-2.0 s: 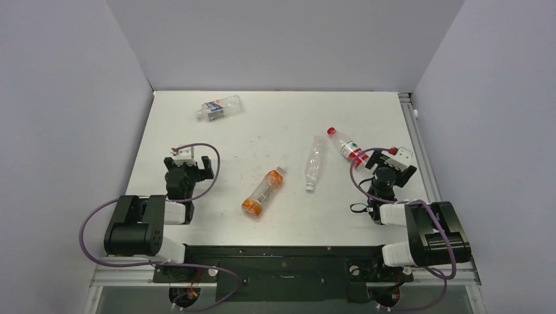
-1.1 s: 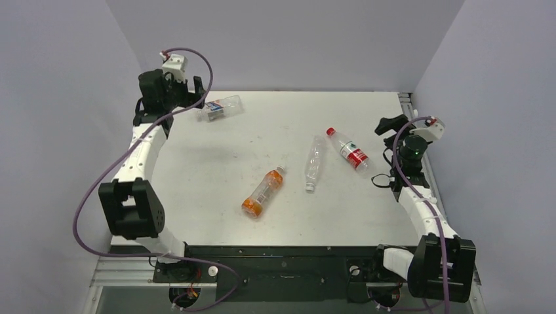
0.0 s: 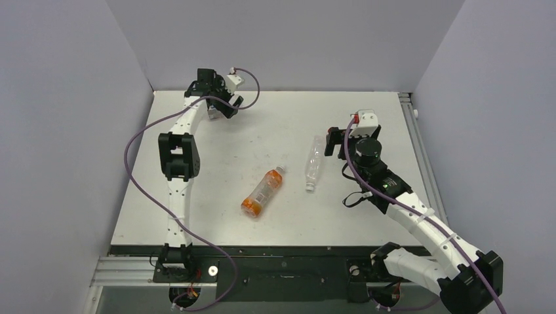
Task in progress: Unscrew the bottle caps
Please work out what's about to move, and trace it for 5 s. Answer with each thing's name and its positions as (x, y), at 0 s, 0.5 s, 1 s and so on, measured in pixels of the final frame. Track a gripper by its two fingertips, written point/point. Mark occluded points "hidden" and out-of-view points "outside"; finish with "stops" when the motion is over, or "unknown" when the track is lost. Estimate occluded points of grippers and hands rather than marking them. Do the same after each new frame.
clear water bottle with blue label: (220, 108) (222, 108) (218, 124) (227, 93) (224, 89) (229, 90) (233, 92) (246, 95) (257, 102) (242, 139) (233, 150)
white bottle cap: hidden hidden (202, 141) (219, 127) (225, 127) (228, 128) hidden hidden hidden hidden hidden
robot's left gripper: (222, 99)/(236, 113) (212, 102)/(227, 116) (215, 127)/(223, 133) (228, 99)/(235, 97) (230, 98)/(235, 94) (235, 99)/(240, 95) (241, 103)/(244, 98) (221, 113)/(231, 108) (212, 114)/(223, 147) (244, 131)/(241, 153) (251, 141)/(239, 159)
robot's right gripper: (328, 136)/(356, 134) (328, 137)/(356, 135) (322, 137)/(349, 134) (266, 142)/(292, 134) (233, 141)/(252, 133) (220, 137)/(234, 133) (222, 131)/(231, 129) (250, 127)/(257, 126) (260, 138)/(266, 137) (257, 171)/(263, 166) (254, 183)/(261, 177)

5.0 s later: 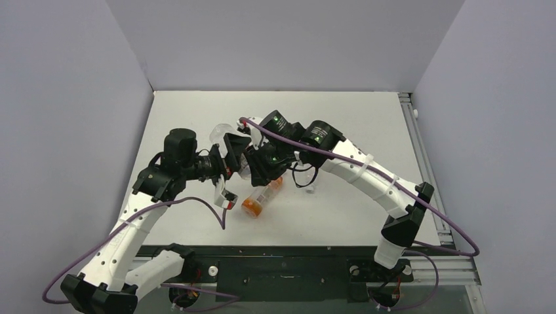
clear water bottle with blue label: (233, 150) (229, 147) (243, 150) (246, 144) (251, 145) (256, 149) (258, 153) (257, 166) (257, 165) (254, 150) (254, 151)
white bottle cap: hidden hidden (260, 143) (253, 125) hidden hidden hidden (259, 131) (261, 129) hidden hidden
robot's left gripper: (251, 141)/(239, 159) (247, 146)/(240, 156) (237, 140)/(241, 156) (248, 137)/(257, 152) (253, 138)/(262, 152) (259, 140)/(266, 156) (261, 140)/(269, 154) (268, 154)/(268, 171) (263, 139)/(268, 154) (256, 132)/(265, 146) (256, 133)/(265, 147)
robot's right gripper: (254, 183)/(261, 177) (254, 179)/(261, 172) (265, 130)/(292, 118) (253, 116)/(273, 109) (249, 117)/(262, 112) (250, 116)/(259, 114) (248, 112)/(256, 108) (239, 132)/(241, 122) (251, 123)/(271, 102) (239, 111)/(258, 102) (244, 108)/(254, 104)

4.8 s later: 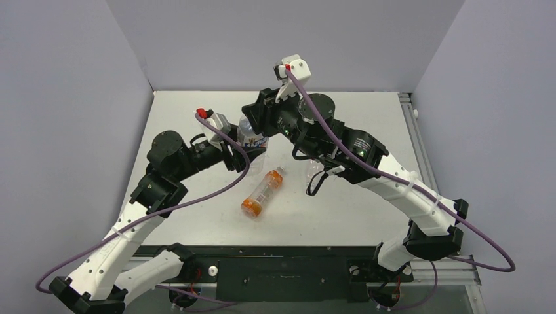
clear water bottle with blue label: (253, 146) (258, 161) (260, 171) (257, 150) (254, 146) (256, 160) (257, 165) (254, 146) (253, 143) (254, 147) (262, 169)
white bottle cap: hidden hidden (268, 136) hidden hidden hidden (260, 128) hidden hidden hidden (276, 113)
robot's left gripper: (255, 132)/(265, 146) (266, 148)/(270, 164) (270, 163)/(268, 181) (260, 136)/(268, 152) (256, 133)/(265, 148) (265, 148)/(270, 164) (268, 158)/(270, 175) (258, 133)/(266, 148) (255, 131)/(265, 146) (258, 133)/(266, 148) (271, 162)/(272, 179)
robot's right gripper: (244, 107)/(254, 103) (246, 124)/(251, 117) (250, 139)/(254, 117) (241, 107)/(268, 93) (246, 111)/(256, 106) (247, 125)/(252, 118) (246, 142)/(251, 122) (247, 107)/(276, 90) (244, 111)/(260, 103) (247, 112)/(256, 106) (263, 118)/(265, 108)

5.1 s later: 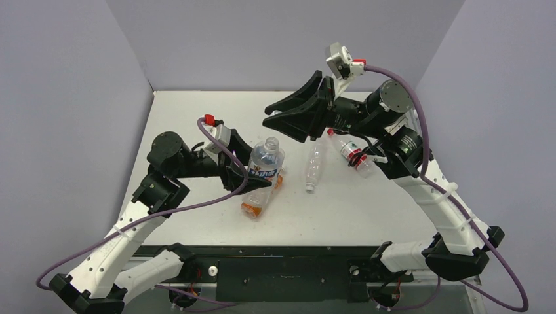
clear water bottle with blue label: (263, 172) (255, 171) (253, 171) (252, 170) (253, 169) (253, 167) (253, 166) (252, 166) (260, 159) (269, 132) (273, 125)
white bottle cap: (276, 113) hidden hidden hidden hidden (347, 200) stops
robot's left gripper: (272, 163)/(272, 180) (259, 163)/(263, 180) (257, 166)/(262, 182) (256, 164)/(261, 180) (257, 163)/(262, 178) (257, 161)/(262, 176) (257, 161)/(262, 176) (255, 160)/(261, 175) (249, 151)/(263, 178) (229, 162)/(248, 186) (231, 168)/(249, 190)
robot's right gripper: (264, 118)/(266, 108) (328, 133)/(336, 133) (348, 174)/(355, 177) (353, 178)/(360, 182) (342, 187)/(356, 195) (328, 150)/(348, 159) (256, 119)/(276, 108) (241, 143)/(252, 134) (250, 138)/(258, 133) (262, 110)/(270, 107) (269, 98)/(277, 97)

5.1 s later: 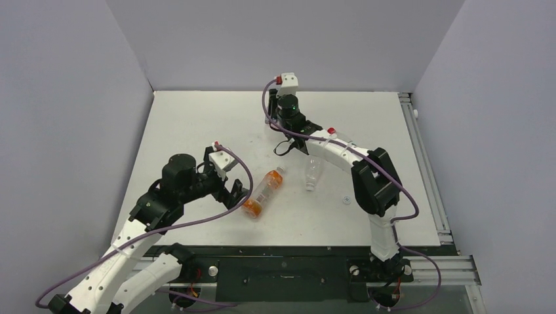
orange-labelled bottle: (263, 193) (263, 193) (263, 193) (263, 192) (261, 189) (259, 193) (258, 167) (257, 151) (256, 149) (253, 152) (259, 152)
robot's left gripper: (231, 168)/(249, 190) (232, 168)/(250, 191) (235, 169)/(252, 191) (244, 167)/(261, 185) (255, 170)/(271, 187) (262, 186)/(268, 194) (269, 140)/(277, 150) (263, 138)/(270, 149) (260, 136)/(267, 148) (258, 130)/(273, 161) (269, 145)/(273, 155)
robot's right gripper: (271, 100)/(279, 100) (271, 105)/(280, 104) (265, 107)/(286, 104) (268, 90)/(293, 88) (296, 98)/(323, 99) (308, 110)/(334, 114) (290, 115)/(315, 119) (272, 109)/(291, 110) (264, 105)/(278, 106) (263, 110)/(272, 109) (263, 111)/(273, 109)

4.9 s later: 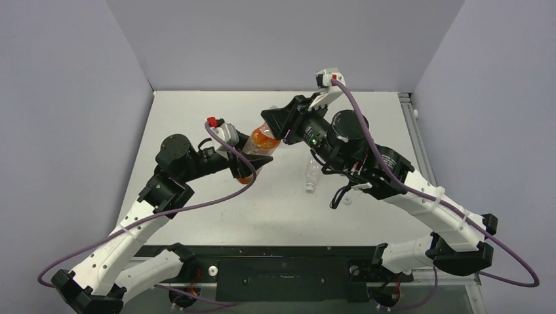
orange-labelled bottle: (259, 151) (258, 157) (256, 170) (254, 154) (252, 141) (254, 142) (255, 144) (257, 143) (256, 142) (253, 139) (251, 140)
robot's left gripper: (268, 144)/(272, 155) (272, 152)/(273, 164) (272, 167)/(269, 181) (264, 136)/(270, 148) (261, 131)/(267, 142) (261, 132)/(268, 144) (265, 140)/(270, 151) (270, 151)/(271, 164) (261, 131)/(268, 142) (260, 130)/(267, 141) (256, 130)/(264, 140)
robot's right gripper: (263, 112)/(273, 111) (258, 112)/(264, 107) (255, 140)/(256, 118) (255, 105)/(282, 91) (257, 108)/(276, 101) (260, 101)/(269, 98) (257, 105)/(264, 99) (257, 119)/(266, 102) (254, 94)/(284, 85) (249, 109)/(266, 106) (251, 104)/(261, 102)

